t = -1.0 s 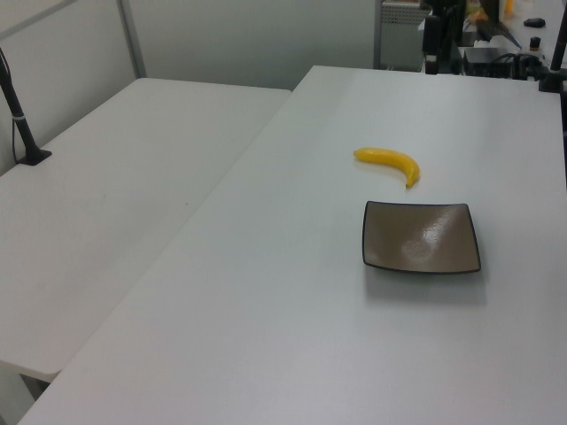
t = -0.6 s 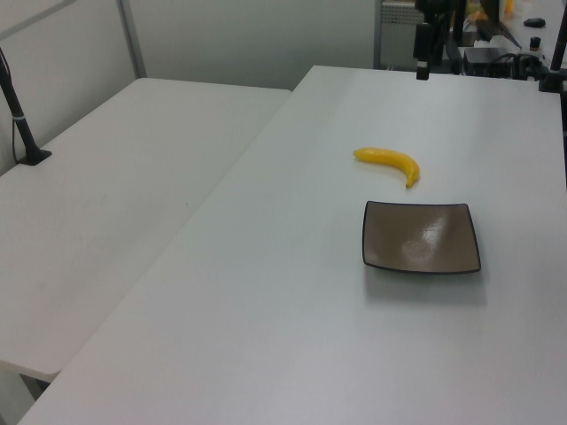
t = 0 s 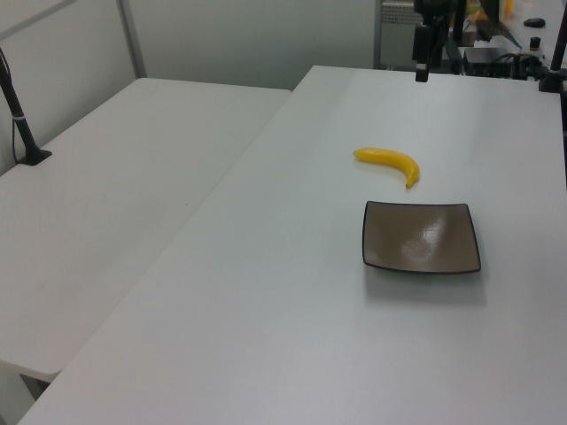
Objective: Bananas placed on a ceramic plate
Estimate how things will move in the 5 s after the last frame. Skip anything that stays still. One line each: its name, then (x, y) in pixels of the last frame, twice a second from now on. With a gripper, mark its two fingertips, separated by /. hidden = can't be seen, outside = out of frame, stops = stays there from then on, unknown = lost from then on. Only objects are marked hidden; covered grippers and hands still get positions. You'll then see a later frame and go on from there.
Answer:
yellow banana: (392, 160) (392, 160) (392, 160) (392, 160) (392, 160) (392, 160) (392, 160) (392, 160) (389, 157) (386, 135) (399, 110)
gripper: (434, 68)/(422, 82) (422, 64)/(406, 77) (407, 78)/(388, 91) (403, 102)/(383, 115) (401, 128)/(383, 143) (401, 143)/(383, 158) (402, 150)/(385, 166) (400, 156)/(389, 166) (397, 159)/(391, 164) (392, 137)/(385, 141) (407, 110)/(400, 113)

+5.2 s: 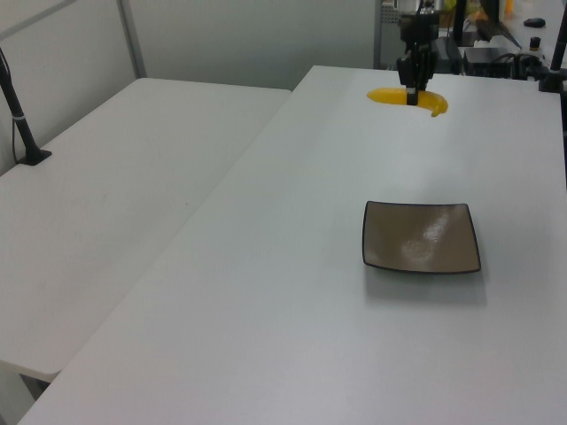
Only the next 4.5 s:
yellow banana: (411, 98) (425, 116) (432, 160) (426, 196) (421, 220) (423, 229) (424, 234) (423, 238) stops
gripper: (419, 103)/(412, 106) (433, 122)/(428, 124) (444, 162)/(438, 166) (435, 204)/(428, 209) (427, 222)/(420, 227) (432, 231)/(425, 237) (436, 226)/(423, 238) (424, 167)/(406, 185) (422, 91)/(411, 109) (427, 58)/(415, 74)

